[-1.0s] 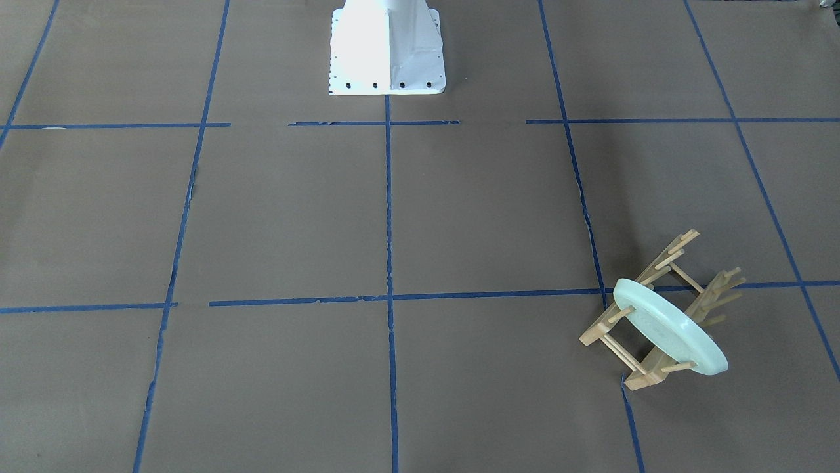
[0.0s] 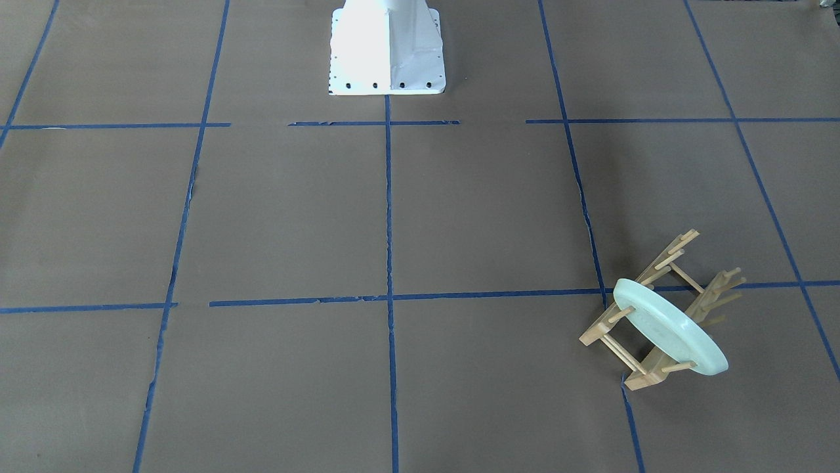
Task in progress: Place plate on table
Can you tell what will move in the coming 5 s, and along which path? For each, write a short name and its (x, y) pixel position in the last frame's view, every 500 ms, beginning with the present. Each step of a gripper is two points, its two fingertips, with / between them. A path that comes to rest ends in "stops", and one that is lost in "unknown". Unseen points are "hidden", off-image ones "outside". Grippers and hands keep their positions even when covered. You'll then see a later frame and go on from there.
pale green plate: (671, 327) (671, 327) (671, 327) (671, 327) (670, 328) (669, 329) (645, 310) (621, 291) (591, 267) (547, 228) (505, 192)
robot's left gripper: outside outside outside (757, 313)/(757, 336) (698, 341)/(703, 368) (692, 349)/(693, 363) (704, 343)/(704, 344) (716, 307)/(716, 309) (561, 299)/(560, 301) (473, 251)/(471, 252) (470, 218)/(468, 219)

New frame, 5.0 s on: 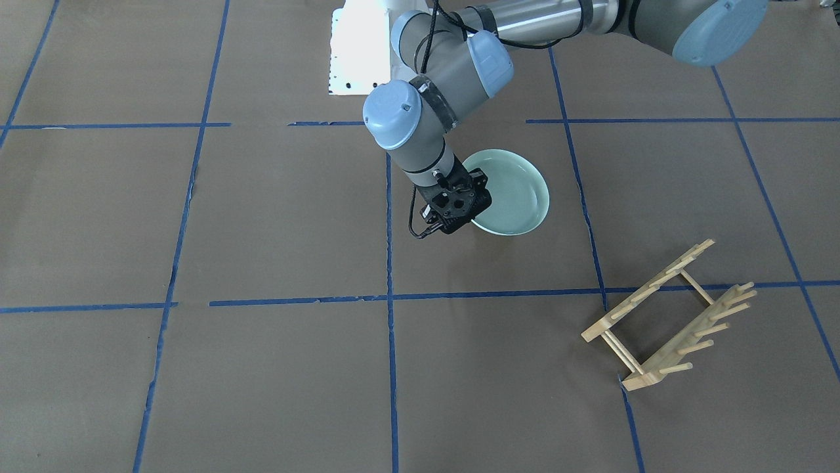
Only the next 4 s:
robot's left gripper: (470, 219)/(468, 220) (472, 210)/(468, 213) (506, 199)/(464, 216) (660, 237)/(596, 237) outside outside outside outside outside

